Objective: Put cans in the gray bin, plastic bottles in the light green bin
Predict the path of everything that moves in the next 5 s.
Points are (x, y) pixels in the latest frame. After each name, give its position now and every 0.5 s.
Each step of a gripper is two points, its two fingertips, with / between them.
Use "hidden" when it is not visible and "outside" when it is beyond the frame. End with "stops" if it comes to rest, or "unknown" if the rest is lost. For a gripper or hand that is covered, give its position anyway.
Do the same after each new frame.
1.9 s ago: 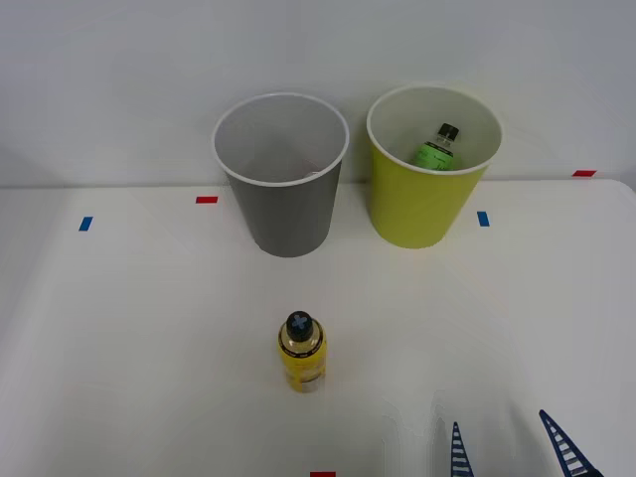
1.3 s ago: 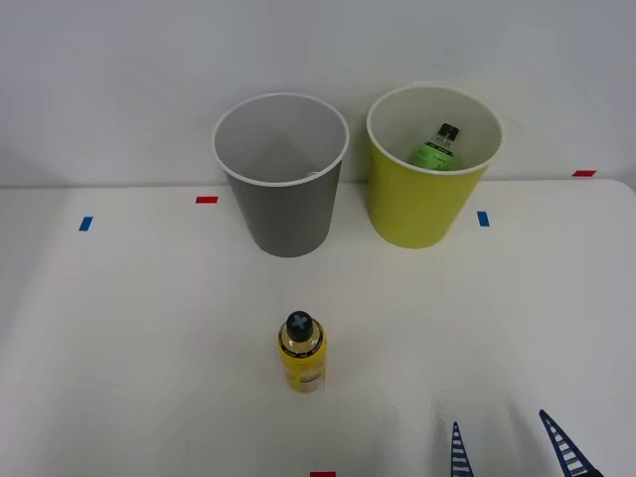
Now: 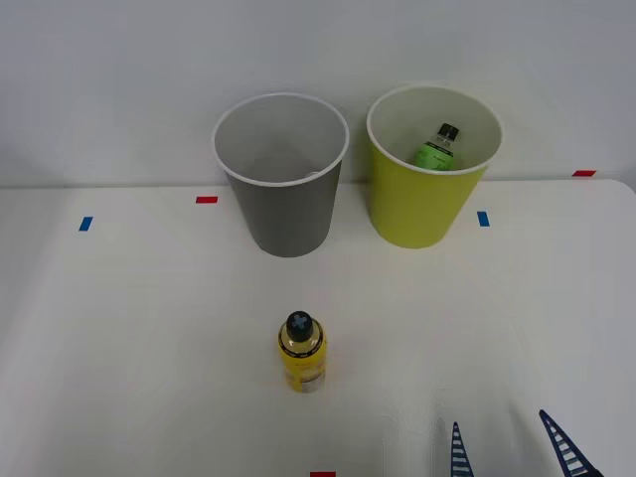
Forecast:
robot's right gripper: (460, 427)/(539, 416) (460, 427)/(539, 416) (460, 427)/(539, 416) (460, 427)/(539, 416) (432, 436)/(507, 406) (381, 438)/(446, 389) (343, 429)/(405, 373) (308, 403)/(369, 347) (274, 375)/(334, 324) (261, 353)/(320, 308) (259, 347)/(317, 301)

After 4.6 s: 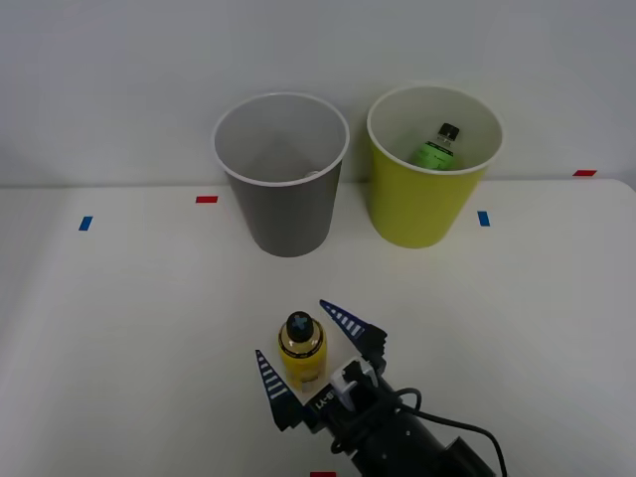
yellow-labeled plastic bottle: (303, 354) (303, 354) (309, 352) (317, 351) (348, 352) (406, 324) (453, 293) (477, 229) (477, 129) (477, 62) (479, 41)
robot's right gripper: (261, 351)/(320, 306) (256, 345)/(315, 300) (273, 333)/(305, 307) (294, 328)/(304, 321) (321, 331)/(333, 323) (391, 309)/(403, 304) (440, 260)/(453, 257) (457, 205)/(469, 204) (474, 78)/(484, 80) (485, 6)/(495, 9) (478, 8)/(488, 10)

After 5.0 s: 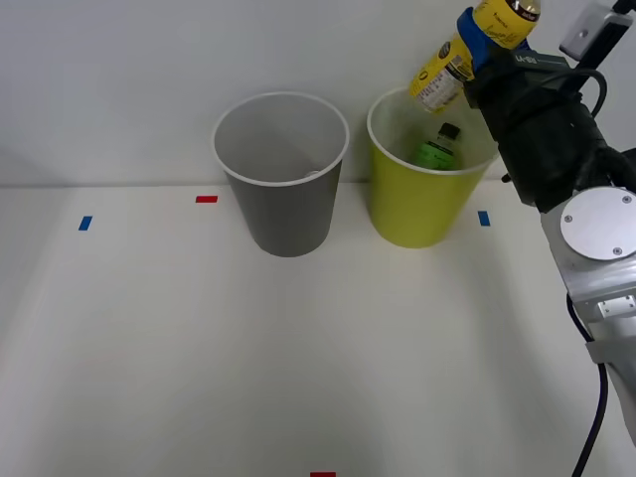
yellow-labeled plastic bottle: (479, 41) (479, 40) (455, 81) (412, 183) (407, 183) stops
robot's right gripper: (478, 8)/(488, 10) (478, 6)/(489, 6) (455, 6)/(496, 12) (441, 4)/(497, 15) (441, 2)/(498, 12) (459, 2)/(521, 8) (508, 93)/(572, 96) (537, 193)/(608, 192) (519, 256)/(594, 253) (506, 298)/(583, 289) (500, 343)/(577, 328)

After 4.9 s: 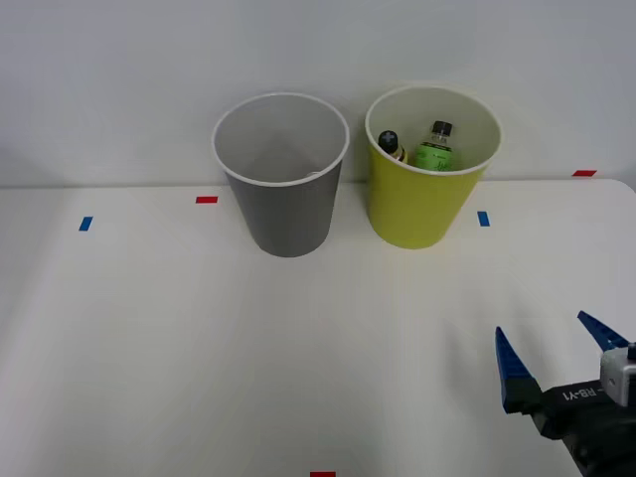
robot's right gripper: (503, 332)/(579, 318) (490, 357)/(567, 345) (470, 387)/(542, 379) (457, 408)/(525, 404) (450, 425)/(518, 419) (422, 448)/(488, 429) (424, 445)/(490, 424) stops

